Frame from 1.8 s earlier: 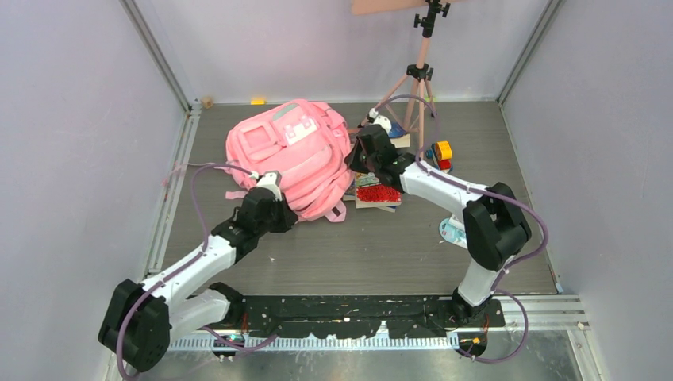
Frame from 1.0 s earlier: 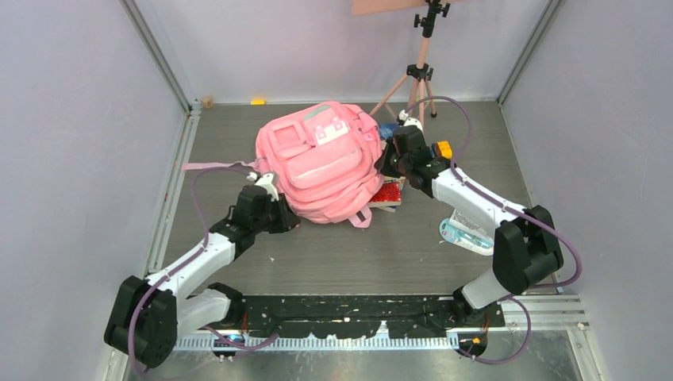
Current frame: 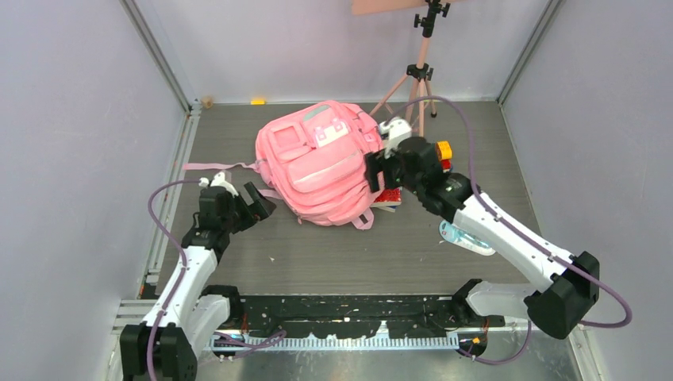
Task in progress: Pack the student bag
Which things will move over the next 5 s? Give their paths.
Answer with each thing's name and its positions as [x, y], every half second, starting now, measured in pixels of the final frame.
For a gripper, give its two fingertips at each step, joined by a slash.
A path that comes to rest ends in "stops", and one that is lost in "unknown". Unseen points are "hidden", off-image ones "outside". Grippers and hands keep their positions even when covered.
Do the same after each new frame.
robot's left gripper: [252, 217]/[275, 205] [253, 218]/[275, 206] [255, 219]/[278, 209] [291, 227]/[310, 228] [313, 221]/[327, 225] [324, 225]/[332, 227] [324, 224]/[330, 225] [327, 224]/[328, 224] [322, 227]/[323, 227] [316, 223]/[317, 223] [315, 225]/[316, 225]
robot's right gripper: [366, 175]/[390, 164] [324, 225]/[336, 201] [328, 210]/[328, 208] [351, 193]/[352, 193] [356, 193]/[356, 192] stops

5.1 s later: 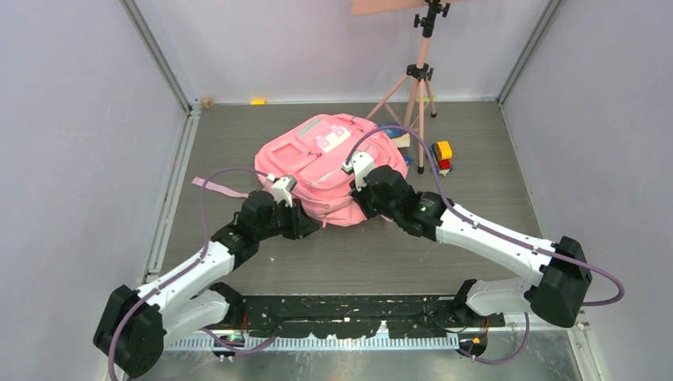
robot's left gripper: [315, 224]/[319, 225] [319, 231]/[328, 235] [324, 227]/[330, 229] [327, 228]/[328, 228] [319, 230]/[319, 230] [298, 222]/[299, 222] [286, 215]/[287, 215] [267, 211]/[290, 206] [256, 184]/[282, 181] [294, 175]/[318, 186] [339, 192]/[358, 214]
robot's right gripper: [356, 198]/[357, 198] [356, 198]/[356, 198] [356, 200]/[356, 200] [355, 200]/[355, 199] [356, 199]/[356, 199] [356, 200]/[356, 199] [354, 202]/[354, 201] [356, 203]/[356, 203] [355, 202]/[357, 201] [358, 192]/[385, 178] [407, 172]/[440, 173]

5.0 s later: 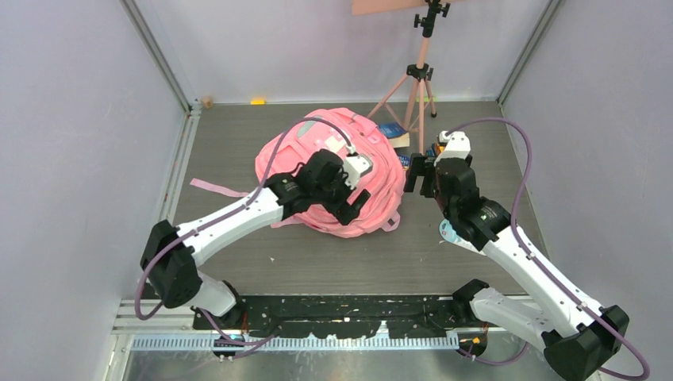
pink backpack: [329, 172] [329, 172] [329, 172] [329, 172] [329, 172] [328, 172] [322, 172] [293, 178] [263, 182] stops
robot's left gripper: [339, 192]/[358, 214] [340, 190]/[360, 216] [338, 197]/[358, 223] [338, 209]/[356, 234] [337, 213]/[350, 230] [339, 214]/[344, 219] [325, 196]/[326, 197] [282, 177]/[284, 178] [270, 181]/[271, 181] stops
robot's right gripper: [407, 172]/[440, 173] [407, 184]/[438, 186] [406, 185]/[437, 187] [406, 187]/[437, 189] [407, 187]/[438, 189] [407, 188]/[438, 191] [382, 199]/[404, 199] [340, 206]/[348, 205] [325, 190]/[346, 187] [396, 163]/[421, 170] [402, 149]/[417, 169]

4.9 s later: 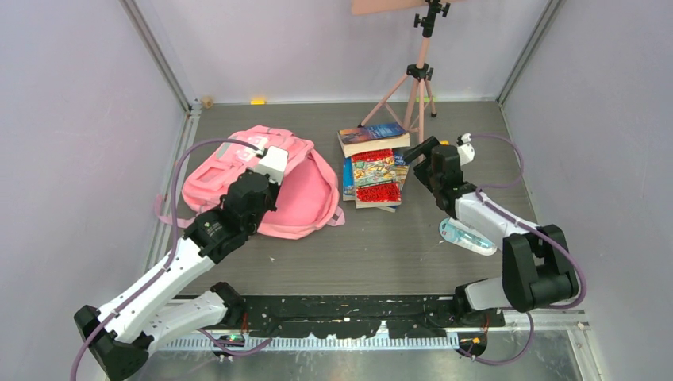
thick blue and orange book: [373, 139] [373, 139] [373, 139] [371, 139] [370, 139] [378, 143] [375, 165] [343, 177] [310, 189] [287, 183] [272, 178]
robot's right gripper: [404, 154]/[421, 173] [394, 135]/[406, 157] [391, 134]/[400, 151] [393, 134]/[397, 140] [390, 127]/[394, 133] [397, 124]/[403, 129] [397, 143]/[402, 148] [352, 173]/[356, 178] [325, 173]/[328, 179] [307, 156]/[309, 162] [296, 151]/[297, 157]

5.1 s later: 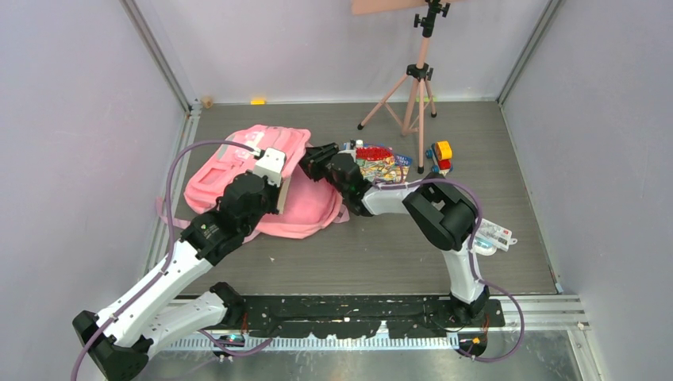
red illustrated book: [376, 178] [376, 178] [376, 178] [376, 178] [376, 178] [376, 178] [376, 178] [376, 177] [374, 175] [373, 172] [365, 169]
robot's right gripper: [294, 149]/[295, 155] [289, 159]/[292, 165] [275, 158]/[279, 163] [274, 163]/[287, 171] [288, 182]/[311, 187] [368, 161]/[395, 167] [396, 189]/[414, 201] [388, 190]/[397, 203] [389, 187]/[393, 197] [390, 179]/[394, 188] [380, 182]/[383, 191]

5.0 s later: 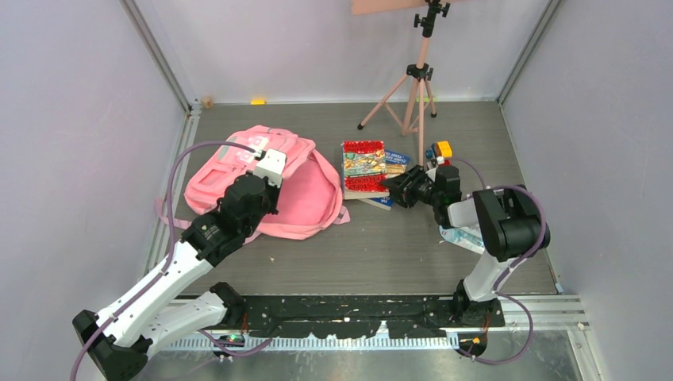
red illustrated book: [365, 168] [370, 161] [367, 164] [348, 179] [311, 197] [289, 189] [278, 181] [272, 174] [263, 172] stops
robot's right gripper: [380, 182]/[383, 191] [378, 179]/[379, 183] [394, 165]/[397, 168] [363, 195]/[366, 198] [329, 206]/[332, 209] [306, 186]/[308, 189] [296, 186]/[298, 189] [288, 182]/[291, 185] [275, 182]/[278, 184] [277, 184]/[290, 189] [297, 184]/[316, 184]

